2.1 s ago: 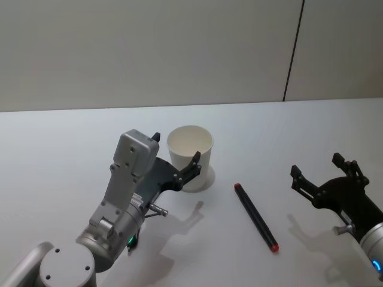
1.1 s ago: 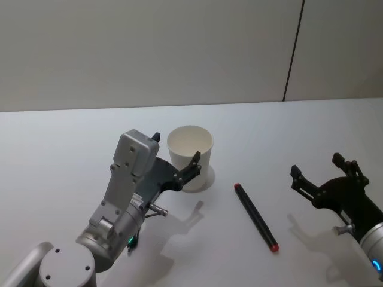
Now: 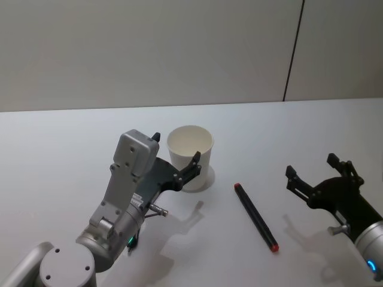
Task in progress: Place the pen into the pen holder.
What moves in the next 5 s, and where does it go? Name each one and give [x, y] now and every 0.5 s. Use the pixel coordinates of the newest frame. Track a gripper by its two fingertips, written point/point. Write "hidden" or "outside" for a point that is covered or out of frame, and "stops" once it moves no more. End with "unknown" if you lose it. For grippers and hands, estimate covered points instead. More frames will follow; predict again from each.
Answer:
black marker with red ends: [256, 218] [256, 218] [256, 218] [256, 218] [256, 218] [256, 218] [257, 218] [263, 219] [270, 213] [270, 190] [262, 158]
robot's right gripper: [289, 171]/[328, 158] [273, 168]/[312, 155] [265, 171]/[305, 163] [254, 188]/[292, 182] [245, 205]/[282, 198] [242, 215]/[278, 207] [247, 217]/[266, 212] [261, 221]/[268, 219] [268, 218]/[275, 216] [268, 192]/[275, 190] [260, 164]/[268, 161]

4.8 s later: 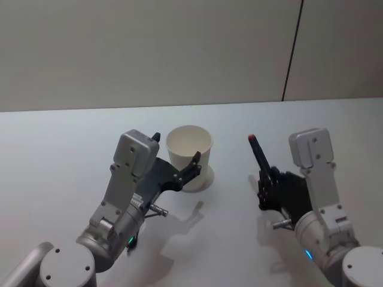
black marker with red ends: [267, 170] [255, 138] [242, 106] [232, 88] [222, 79] [209, 80] [199, 82] [193, 86] [187, 90] [181, 98] [184, 136]
robot's right gripper: [263, 175]/[271, 172] [253, 148]/[261, 144] [242, 117]/[250, 112] [234, 96]/[242, 91] [223, 90]/[230, 85] [208, 92]/[214, 86] [200, 93]/[206, 87] [195, 93]/[201, 89] [186, 98]/[193, 93] [180, 104]/[186, 100] [169, 109]/[188, 95]

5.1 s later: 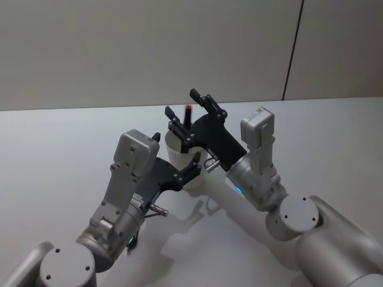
robot's left gripper: [157, 138]/[195, 157] [157, 138]/[195, 157] [157, 138]/[195, 157] [157, 138]/[195, 157] [157, 138]/[195, 157] [157, 138]/[195, 157] [157, 138]/[195, 157] [157, 138]/[195, 157] [152, 144]/[189, 162] [133, 157]/[171, 172] [120, 173]/[158, 186]
robot's right gripper: [167, 110]/[190, 94] [163, 112]/[196, 88] [171, 104]/[208, 79] [202, 96]/[244, 76] [242, 102]/[288, 89] [286, 122]/[337, 117] [308, 132]/[361, 131] [314, 135]/[367, 135] [316, 136]/[369, 136] stops

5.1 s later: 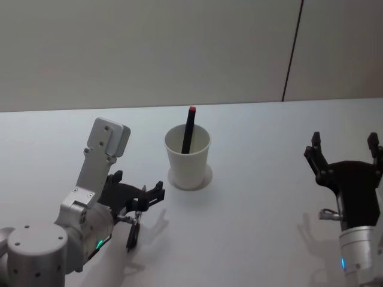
black and silver ballpoint pen: [138, 219] [138, 219] [138, 219] [138, 219] [138, 220] [136, 219] [136, 219] [136, 213] [131, 194] [119, 160] [118, 130]
robot's left gripper: [119, 177]/[157, 189] [118, 195]/[156, 206] [112, 212]/[150, 221] [108, 220]/[142, 228] [109, 224]/[139, 231] [114, 225]/[138, 232] [126, 229]/[133, 232] [127, 230]/[135, 232] [122, 207]/[130, 210] [107, 174]/[116, 176] [102, 144]/[110, 146]

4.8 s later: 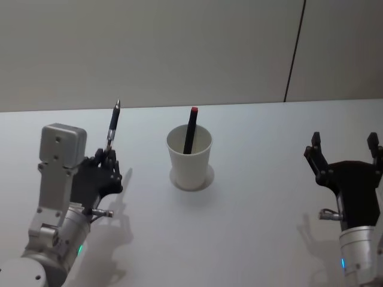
black and silver ballpoint pen: [110, 138] [129, 119] [148, 101] [177, 103] [207, 133] [219, 150] [222, 156] stops
robot's left gripper: [101, 155]/[110, 157] [109, 130]/[118, 132] [131, 117]/[140, 120] [163, 123]/[170, 129] [192, 146]/[198, 154] [202, 159]/[206, 168] [204, 164]/[208, 173] stops
robot's right gripper: [316, 137]/[370, 136] [316, 137]/[370, 136] [316, 137]/[370, 136] [316, 137]/[370, 136] [316, 137]/[370, 136] [316, 137]/[370, 136] [299, 140]/[351, 136] [272, 150]/[322, 139] [259, 162]/[308, 145] [253, 168]/[301, 148] [243, 165]/[285, 144]

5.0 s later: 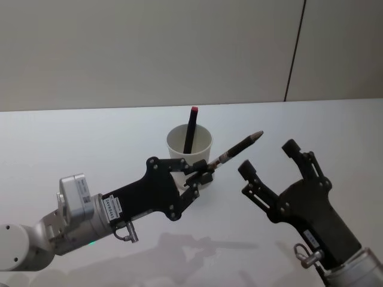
black and silver ballpoint pen: [224, 158] [224, 158] [224, 158] [224, 158] [225, 158] [226, 158] [227, 158] [228, 157] [233, 151] [242, 132] [238, 118]
robot's left gripper: [205, 166]/[209, 175] [205, 165]/[209, 175] [205, 165]/[209, 175] [205, 165]/[209, 175] [205, 165]/[209, 175] [205, 164]/[210, 175] [202, 153]/[217, 186] [198, 146]/[219, 194] stops
robot's right gripper: [243, 165]/[285, 144] [228, 161]/[268, 142] [218, 156]/[249, 141] [225, 150]/[238, 144] [228, 148]/[234, 146] [229, 147]/[235, 144] [228, 146]/[234, 143] [229, 145]/[235, 142] [234, 140]/[241, 137] [244, 121]/[251, 118] [234, 107]/[241, 103]

